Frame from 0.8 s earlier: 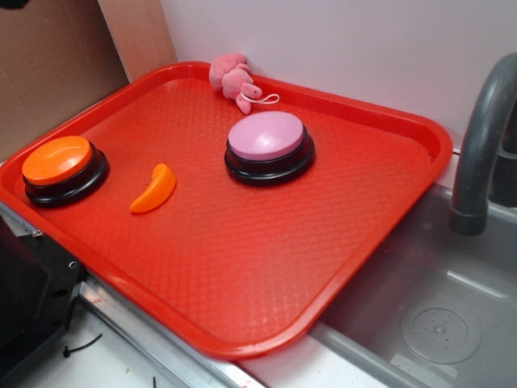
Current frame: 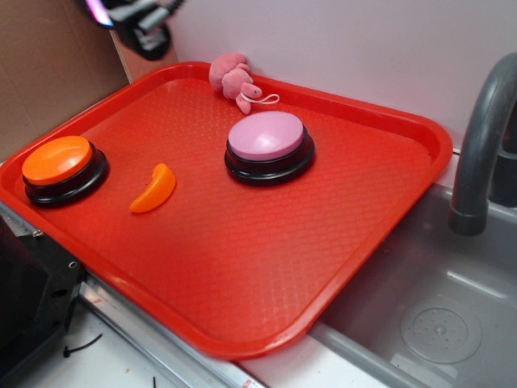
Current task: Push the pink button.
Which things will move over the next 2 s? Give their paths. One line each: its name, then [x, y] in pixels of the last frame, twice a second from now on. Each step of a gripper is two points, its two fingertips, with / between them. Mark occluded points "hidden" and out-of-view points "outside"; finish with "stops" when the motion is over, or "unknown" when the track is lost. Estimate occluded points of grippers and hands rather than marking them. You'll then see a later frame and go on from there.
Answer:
robot's right gripper: [118, 27]/[154, 48] [222, 80]/[255, 106] [245, 112]/[277, 140] [250, 119]/[284, 145] [227, 94]/[264, 117]

